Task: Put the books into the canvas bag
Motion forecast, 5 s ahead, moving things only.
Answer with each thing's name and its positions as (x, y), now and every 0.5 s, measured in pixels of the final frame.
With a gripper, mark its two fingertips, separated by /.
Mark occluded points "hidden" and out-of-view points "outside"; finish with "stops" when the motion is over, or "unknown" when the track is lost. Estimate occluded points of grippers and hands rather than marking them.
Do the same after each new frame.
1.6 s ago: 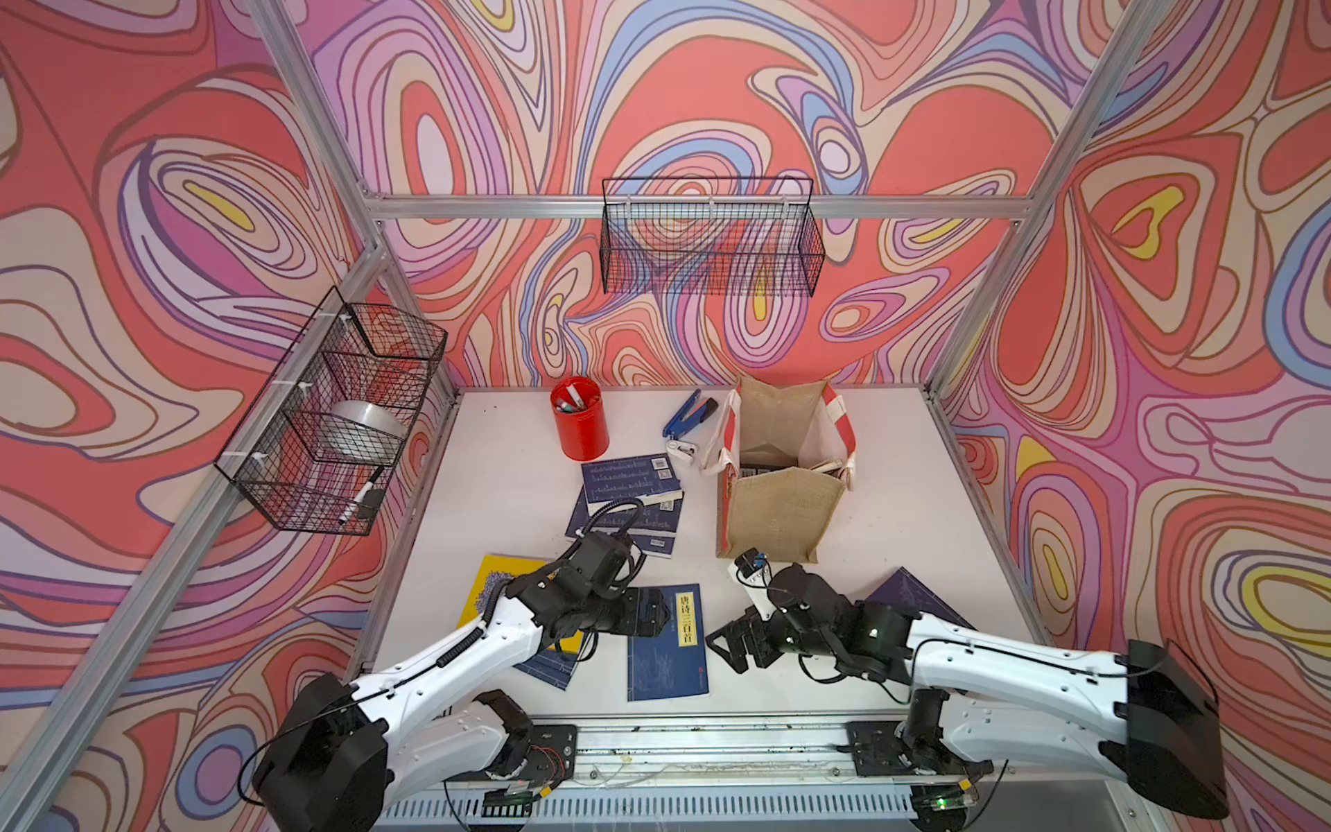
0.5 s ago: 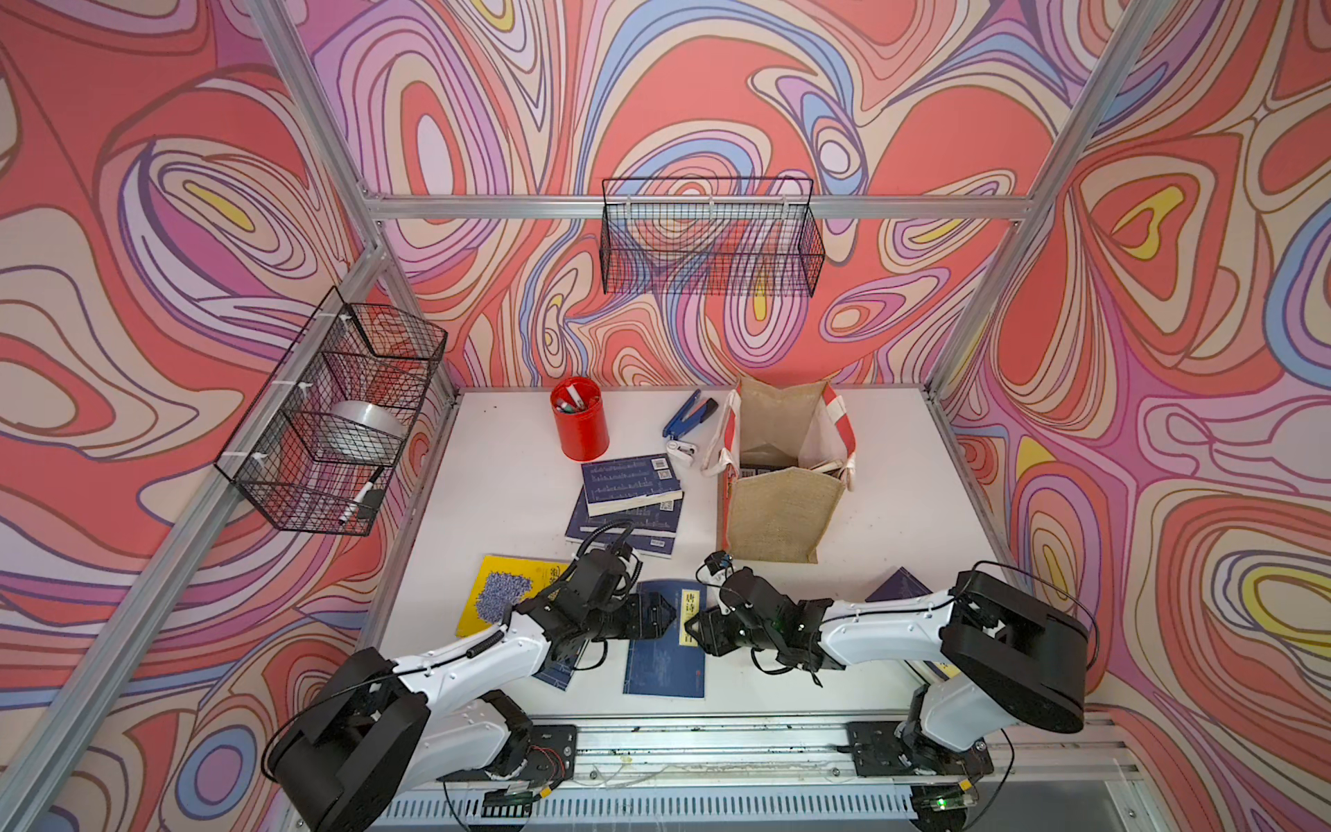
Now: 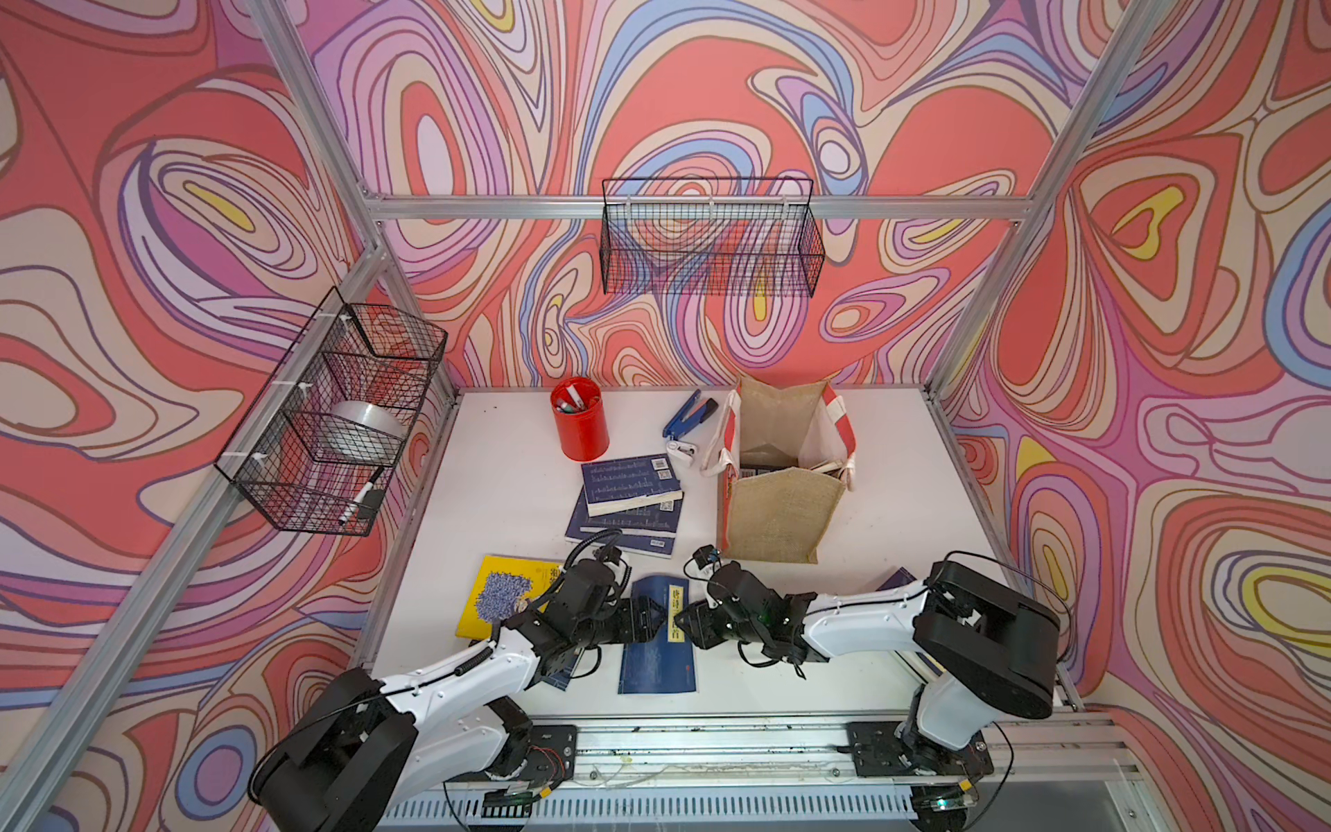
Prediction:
blue book with yellow title label: (657, 634) (658, 641) (658, 646) (657, 645) (654, 640) (651, 639) (659, 624) (668, 614) (673, 602) (679, 583) (682, 584)
robot's left gripper: (633, 618)/(666, 616) (631, 624)/(656, 622) (627, 634)/(652, 631) (629, 635)/(662, 630) (626, 626)/(656, 618) (634, 622)/(641, 620) (644, 605)/(649, 605) (653, 596)/(658, 597) (652, 586)/(662, 589) (647, 559)/(669, 572) (671, 525)/(673, 537)
robot's right gripper: (674, 623)/(690, 616) (665, 621)/(680, 614) (659, 622)/(673, 616) (657, 621)/(671, 614) (655, 617)/(669, 610) (654, 617)/(668, 609) (679, 637)/(702, 623) (682, 641)/(692, 625) (684, 623)/(685, 622) (696, 601)/(697, 599) (700, 602)/(700, 599)

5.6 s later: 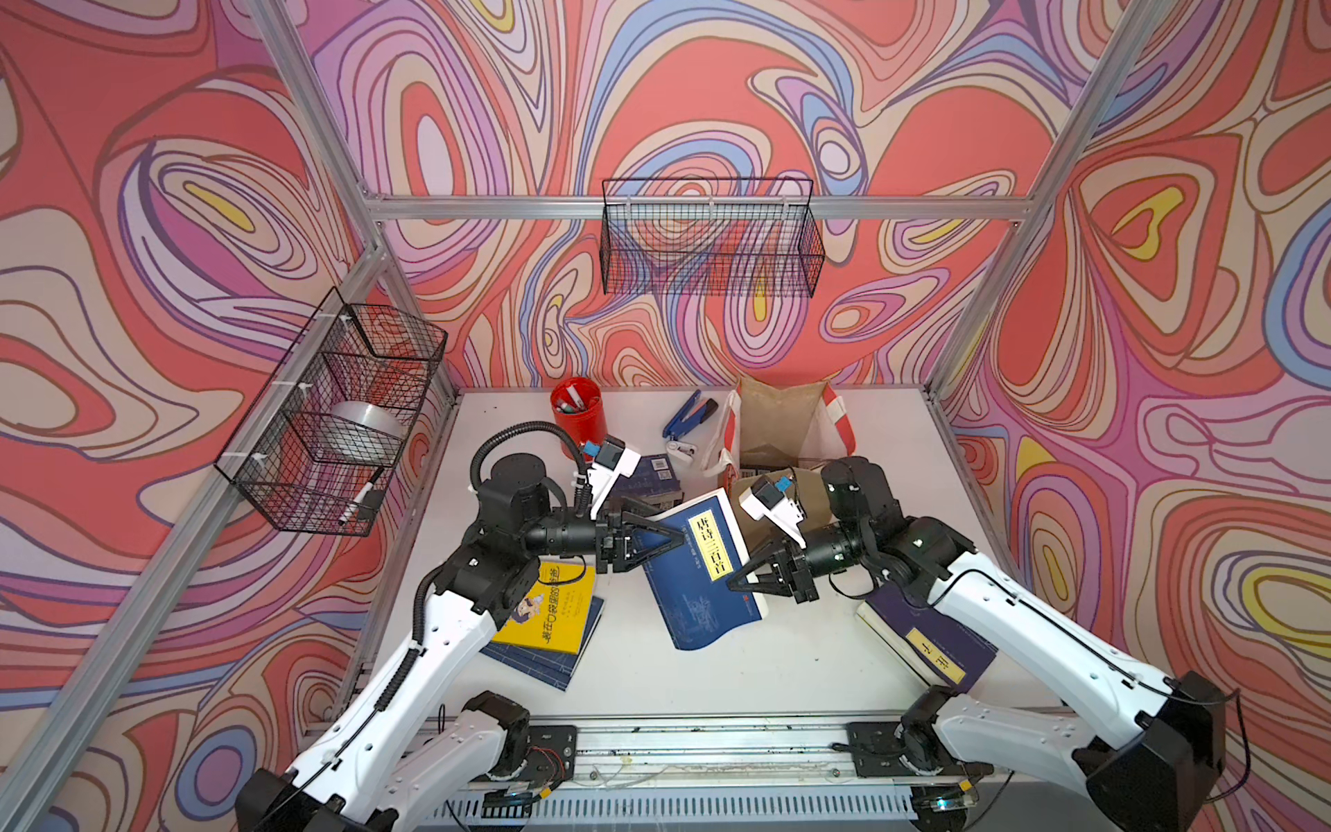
blue book with yellow title label: (701, 570) (699, 566) (670, 518) (652, 465) (679, 398) (689, 373) (629, 367) (557, 373) (573, 381) (627, 391) (667, 401)
tan and red canvas bag: (784, 470) (784, 470) (784, 470) (784, 470) (784, 470) (784, 470) (784, 470) (784, 471) (782, 486) (775, 520) (772, 541)
robot's left gripper: (678, 523)/(682, 539) (675, 551)/(676, 554) (652, 535)/(655, 539) (636, 461)/(640, 464) (663, 399)/(667, 402) (686, 372)/(689, 375) (596, 362)/(601, 364) (532, 382)/(538, 383) (541, 386)/(546, 387) (592, 385)/(597, 387) (638, 407)/(641, 410)
robot's right gripper: (728, 583)/(728, 580) (727, 577)/(727, 573) (748, 524)/(770, 497) (806, 433)/(862, 432) (797, 447)/(849, 455) (795, 489)/(841, 510) (719, 420)/(768, 427) (720, 435)/(737, 432) (733, 484)/(734, 483) (775, 470)/(831, 451) (819, 477)/(870, 475)

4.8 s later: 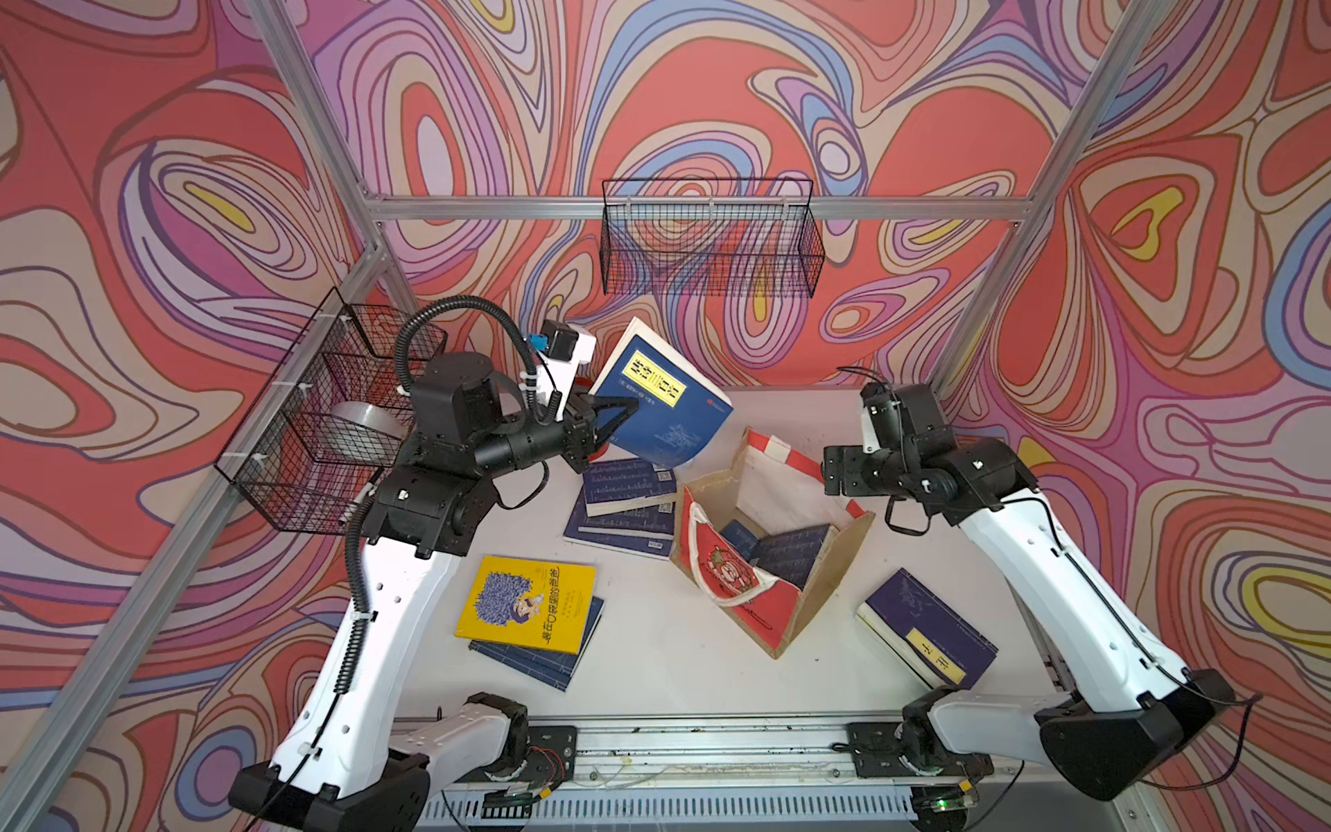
blue book with yellow title label: (659, 397) (678, 408) (690, 435) (719, 504) (741, 512) (757, 510) (767, 520) (770, 514) (787, 505) (799, 501) (801, 501)
tan and red canvas bag: (772, 541) (772, 541) (765, 527) (763, 531) (763, 532) (763, 528) (761, 526) (779, 508) (794, 491) (800, 483) (802, 481)
robot's left gripper: (632, 400)/(635, 403) (649, 410)/(651, 413) (655, 429)/(658, 432) (693, 505)/(695, 508) (728, 514)/(732, 517) (740, 504)/(745, 506) (758, 503)/(782, 521) (730, 475)/(770, 503) (680, 460)/(727, 485) (643, 445)/(695, 463) (568, 461)/(614, 448)
robot's right gripper: (822, 468)/(878, 466) (808, 474)/(828, 472) (800, 453)/(801, 453) (794, 449)/(795, 448) (782, 450)/(783, 450) (790, 442)/(791, 442) (790, 440)/(791, 440) (795, 438)/(796, 438) (790, 427)/(820, 428) (786, 421)/(831, 419) (647, 485)/(686, 469)

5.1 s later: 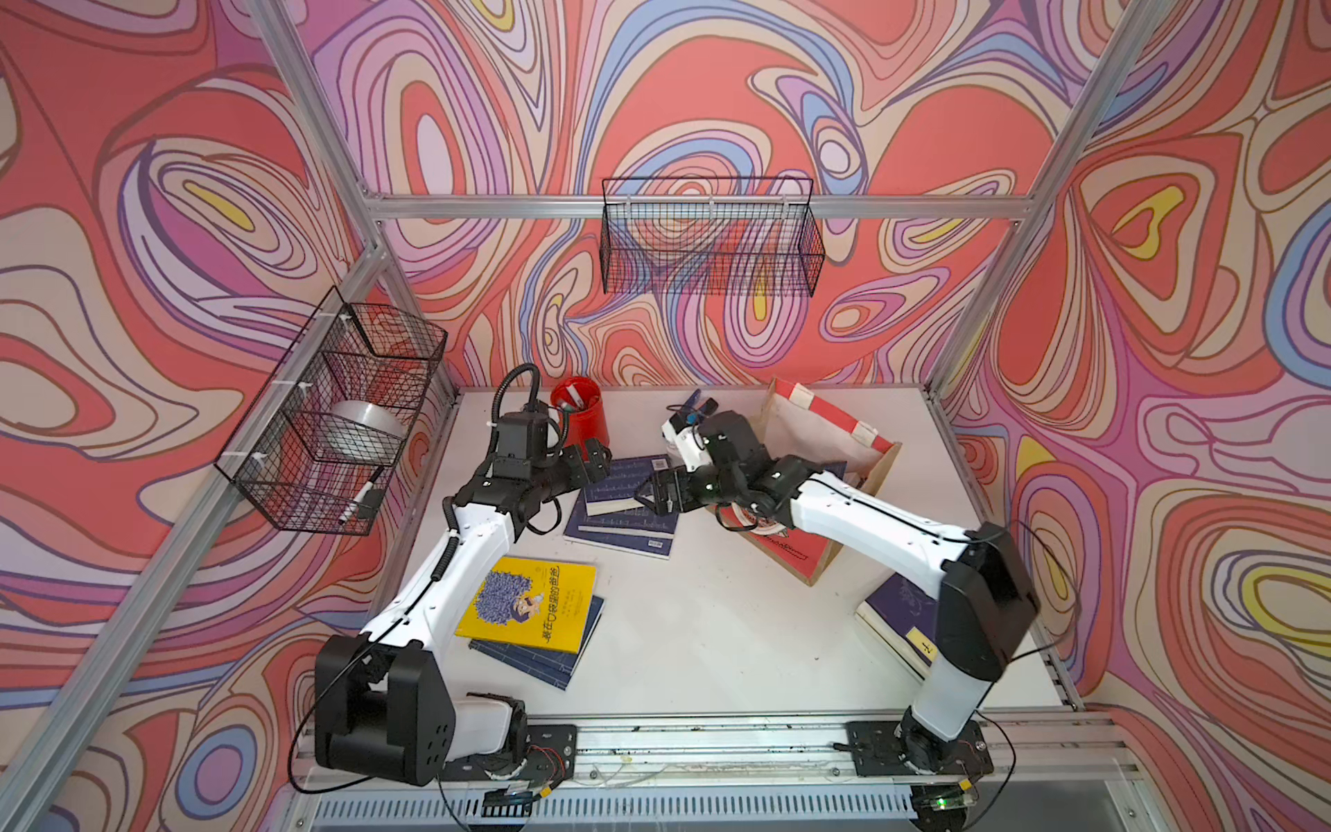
dark blue book with pale title label: (630, 485) (630, 485) (630, 485) (628, 482) (623, 480) (618, 480) (617, 478) (616, 477) (615, 468) (614, 446) (612, 436)
robot's left gripper: (565, 471)/(609, 454) (568, 483)/(609, 462) (574, 494)/(612, 471) (581, 499)/(617, 476) (573, 502)/(608, 479) (568, 505)/(599, 482) (572, 503)/(587, 490) (573, 495)/(578, 490) (573, 479)/(574, 478) (576, 439)/(577, 438) (573, 433)/(574, 432)
robot's right gripper: (635, 494)/(674, 483) (631, 482)/(674, 483) (639, 476)/(680, 482) (631, 474)/(668, 479) (632, 474)/(662, 478) (628, 474)/(658, 478) (627, 475)/(657, 478) (627, 475)/(657, 478) (628, 477)/(659, 478) (637, 462)/(671, 457) (601, 506)/(644, 465)

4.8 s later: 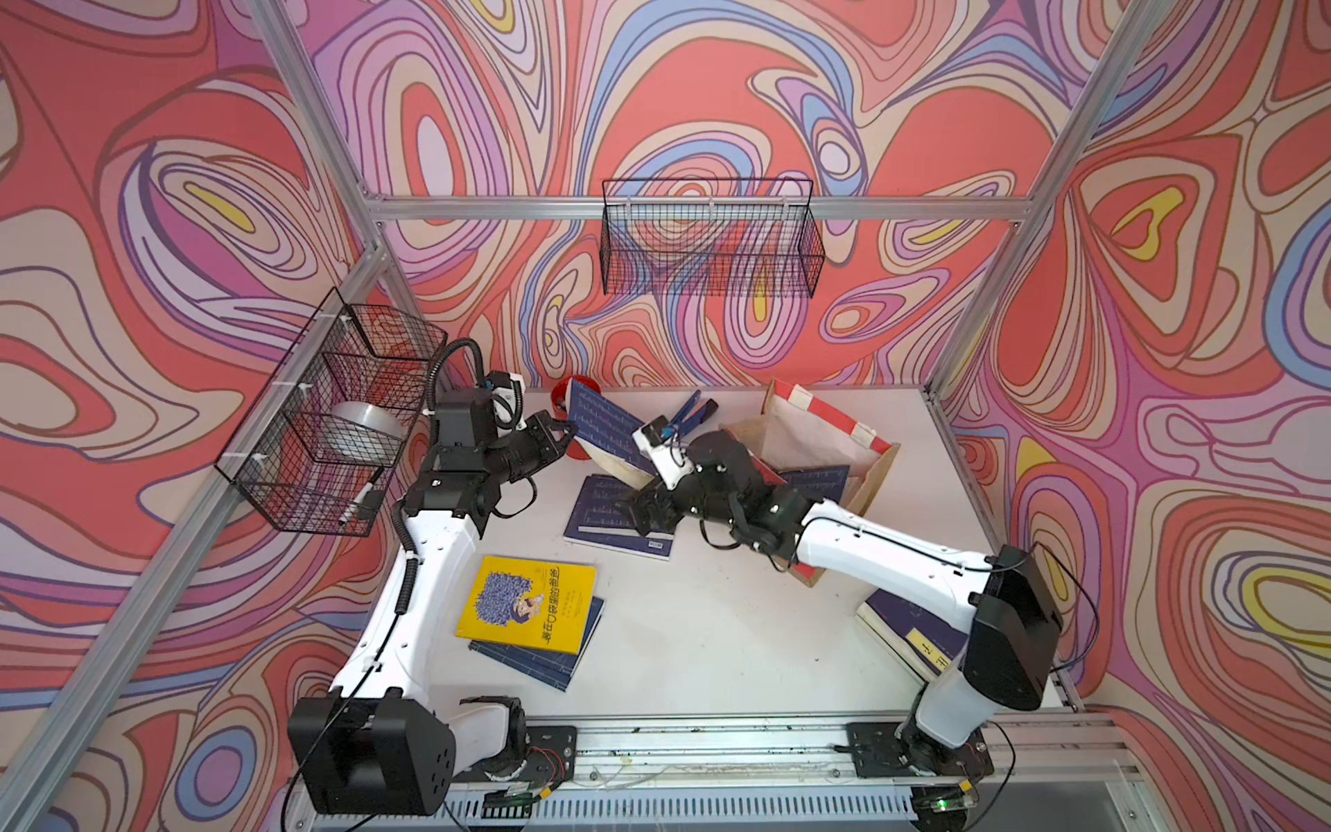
dark blue book with pale title label: (613, 433) (609, 441) (614, 443) (655, 433) (711, 417) (705, 424) (700, 431) (697, 445) (697, 474) (699, 511) (702, 516)
robot's left gripper: (573, 428)/(574, 427) (572, 439)/(574, 438) (577, 440)/(578, 439) (563, 441)/(588, 423) (614, 421)/(624, 410) (677, 428)/(678, 433) (693, 440)/(695, 441) (684, 434)/(688, 436) (666, 421)/(685, 450) (672, 454)/(685, 475) (687, 473)/(695, 491)
robot's right gripper: (613, 498)/(652, 466) (594, 486)/(639, 448) (598, 456)/(619, 442) (650, 443)/(655, 441) (707, 424)/(708, 424) (710, 416)/(708, 416) (708, 422)/(703, 421) (707, 435)/(704, 433) (711, 457)/(711, 455) (708, 502)/(707, 500) (705, 506)/(705, 504)

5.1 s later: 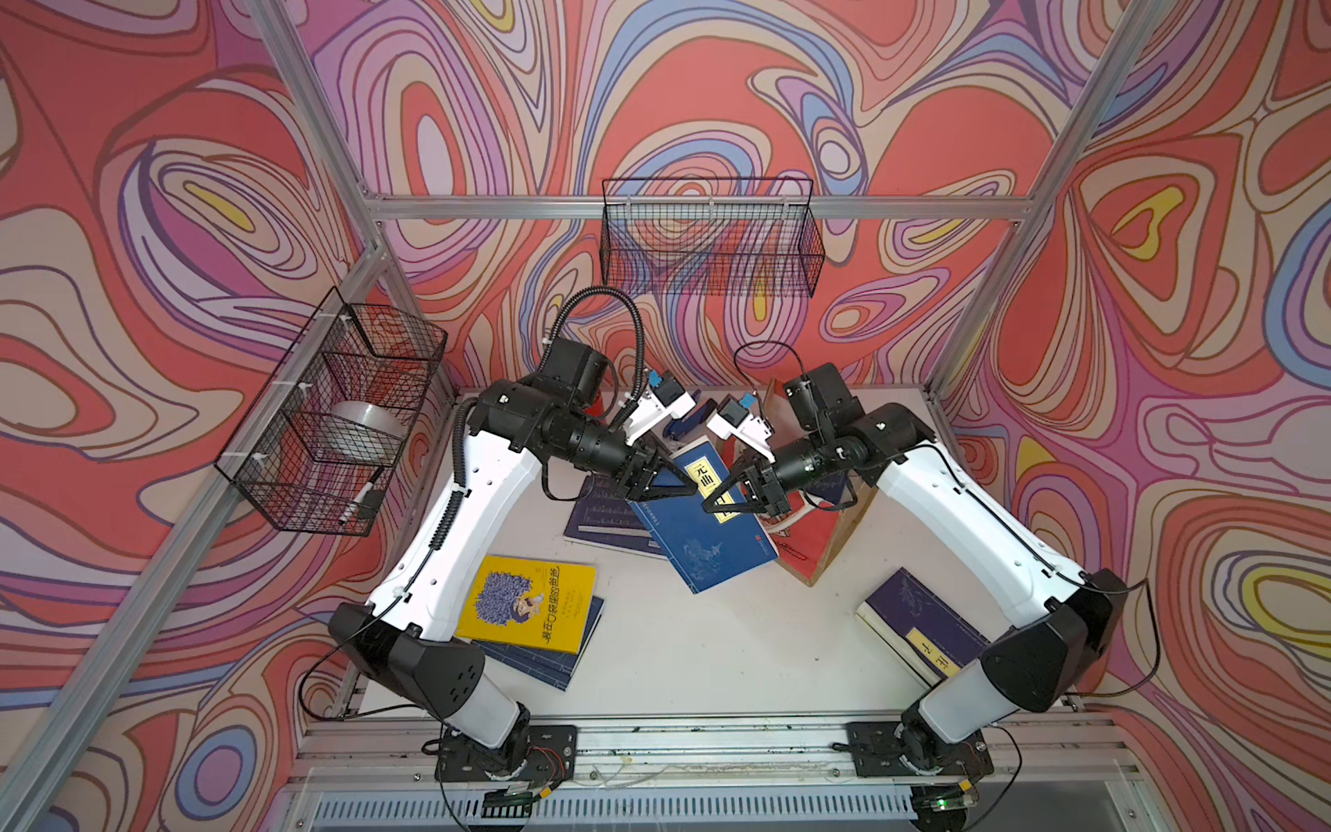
blue book with yellow title label: (801, 501) (801, 501) (801, 501) (801, 501) (797, 505) (790, 513) (783, 521) stops
dark blue book with pale title label: (703, 516) (687, 468) (681, 438) (680, 428) (697, 440) (730, 470) (763, 499) (774, 508) (779, 512) stops
tan and red canvas bag: (803, 480) (803, 480) (803, 480) (803, 480) (798, 484) (790, 491) (782, 498) stops
robot's left gripper: (688, 476)/(695, 489) (681, 451)/(683, 454) (669, 403)/(672, 406) (657, 417)/(660, 420) (689, 378)/(691, 380) (741, 461)/(743, 463) (746, 469)/(750, 471) (768, 469)/(772, 471) (785, 470)/(815, 493) (746, 462)/(785, 485) (740, 485)/(777, 512)
robot's right gripper: (705, 507)/(705, 504) (736, 460)/(753, 444) (802, 413)/(843, 407) (822, 414)/(833, 411) (820, 419)/(821, 419) (797, 421)/(798, 420) stops

